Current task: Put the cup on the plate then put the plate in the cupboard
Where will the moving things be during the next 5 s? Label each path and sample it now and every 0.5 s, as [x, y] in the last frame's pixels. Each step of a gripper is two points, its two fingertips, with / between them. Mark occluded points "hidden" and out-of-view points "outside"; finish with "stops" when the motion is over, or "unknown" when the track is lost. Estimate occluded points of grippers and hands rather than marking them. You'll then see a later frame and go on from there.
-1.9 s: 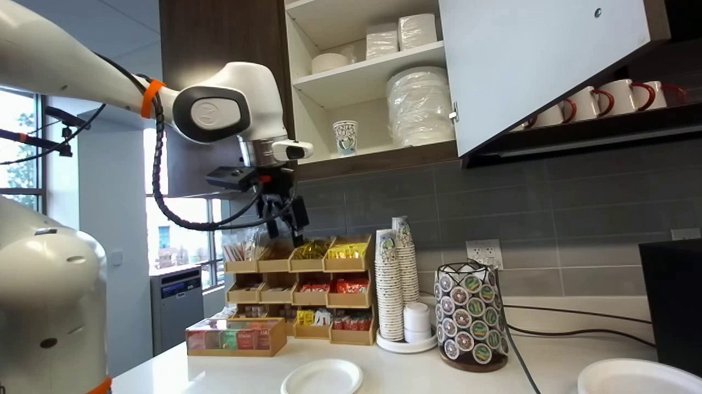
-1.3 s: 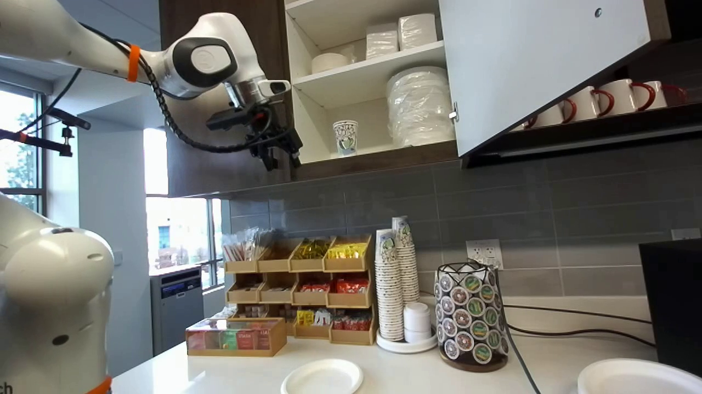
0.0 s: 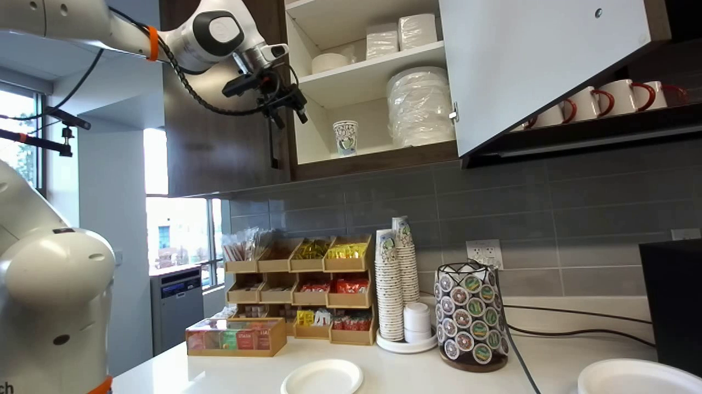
patterned paper cup: [346, 138] [346, 138] [346, 138] [346, 138] [346, 138] [346, 138] [345, 137] [344, 136] [337, 129] [315, 129] [294, 141]
gripper: [306, 122]/[285, 128] [317, 110]/[298, 114] [332, 111]/[319, 115] [339, 113]/[328, 114] [346, 116]/[335, 116] [354, 119]/[345, 119] [352, 129]/[347, 129] [348, 126]/[348, 126] [345, 118]/[344, 118] [320, 111]/[320, 111] [296, 132]/[295, 133]

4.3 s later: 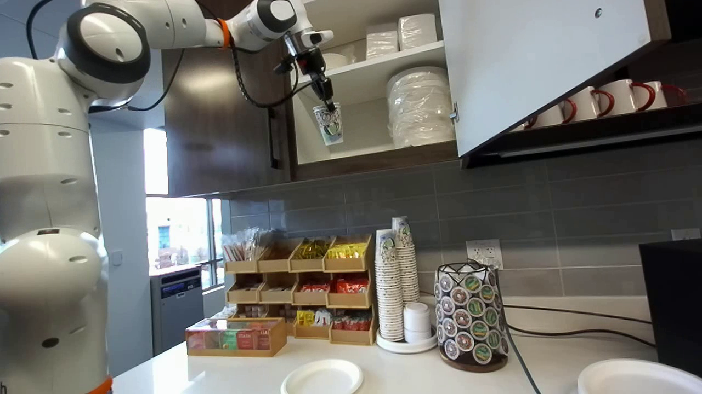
patterned paper cup: [329, 124] [299, 135] [289, 147] [285, 152] [289, 179] [293, 223] [293, 255] [293, 287] [295, 315] [300, 335] [314, 346]
gripper: [334, 111]/[334, 111] [305, 119]/[305, 120] [292, 137]/[292, 137] [293, 137]/[292, 137] [295, 159]/[294, 160] [307, 216]/[306, 216] [314, 263]/[313, 262] [308, 296]/[306, 295] [308, 298]/[307, 297] [315, 323]/[313, 322] [326, 333]/[325, 332]

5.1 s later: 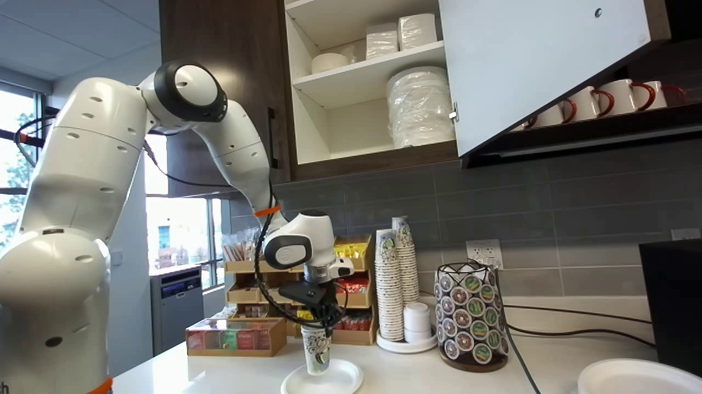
gripper: [329, 335]/[327, 335] [328, 344]/[327, 343] [330, 348]/[329, 347] [339, 345]/[325, 339] [350, 338]/[326, 329] [373, 346]/[349, 332] [369, 388]/[347, 361] outside/[340, 373] outside/[341, 378] outside/[341, 376] outside/[339, 377]

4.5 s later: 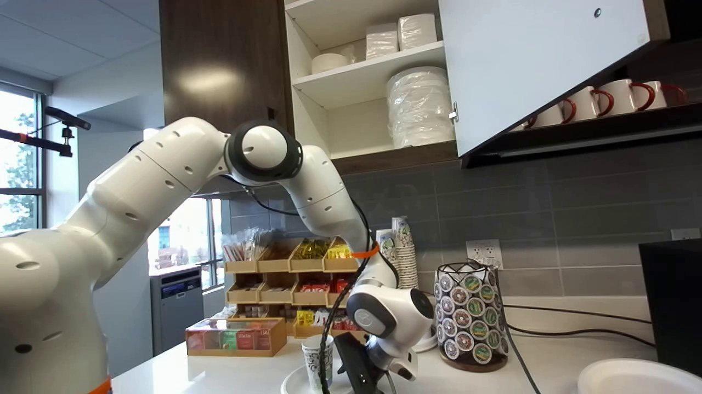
patterned paper cup: [318, 362] [318, 362] [318, 362] [318, 362] [318, 362] [318, 361] [319, 359] [320, 355] [322, 345] [326, 335] [328, 314]
white paper plate: [321, 381] [321, 381] [321, 381] [321, 381] [321, 381] [322, 380] [322, 380] [325, 376] [326, 366] [329, 354] [331, 333]
gripper: outside/[340, 375] outside/[339, 377] outside/[337, 382] outside/[336, 390] outside outside outside/[338, 392] [340, 389]/[339, 386] [340, 381]/[339, 378] [343, 372]/[342, 370] [350, 349]/[349, 347]

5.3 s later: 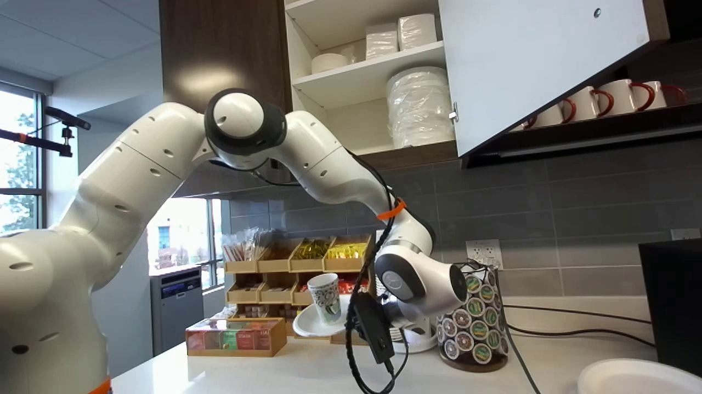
patterned paper cup: [326, 299] [322, 287] [323, 276] [324, 250] [324, 235] [324, 228] [323, 218] [318, 196] [316, 185] [317, 179] [316, 168]
white paper plate: [330, 318] [327, 307] [329, 295] [329, 269] [328, 253] [327, 245] [326, 235] [320, 215] [318, 205] [319, 198] [318, 187]
gripper: [347, 330]/[346, 328] [343, 314]/[342, 312] [347, 309]/[346, 307] [349, 274]/[348, 272] [347, 256]/[346, 254] [346, 253]/[345, 251] [346, 238]/[345, 237] [337, 212]/[336, 210] [337, 212]/[336, 210] [338, 204]/[338, 203] [338, 187]/[337, 186]

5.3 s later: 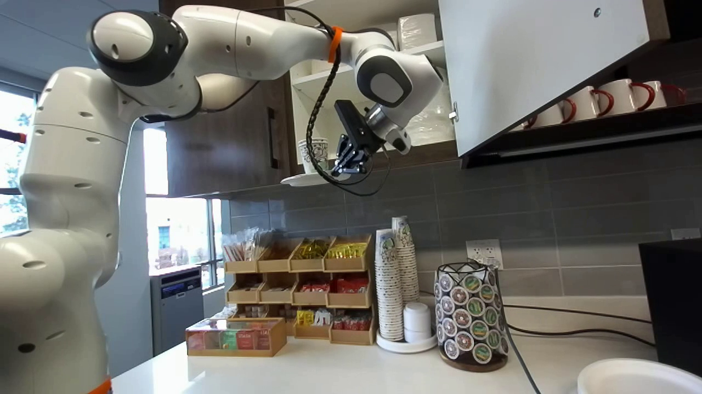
patterned paper cup: [314, 159] [312, 153] [310, 147] [312, 136] [313, 127] [313, 125] [314, 123] [318, 122] [326, 126] [334, 130] [338, 132]
white paper plate: [316, 177] [314, 171] [313, 165] [314, 155] [315, 145] [315, 143] [317, 140] [321, 139] [328, 143] [335, 147] [339, 149]
gripper: [334, 177]/[333, 176] [330, 168]/[330, 167] [331, 164]/[330, 163] [331, 151]/[331, 150] [330, 142]/[329, 141] [330, 140]/[330, 139] [331, 138]/[331, 138] [333, 136]/[333, 135] [341, 140]/[340, 139] [347, 143]/[347, 142] [351, 147]/[351, 146]

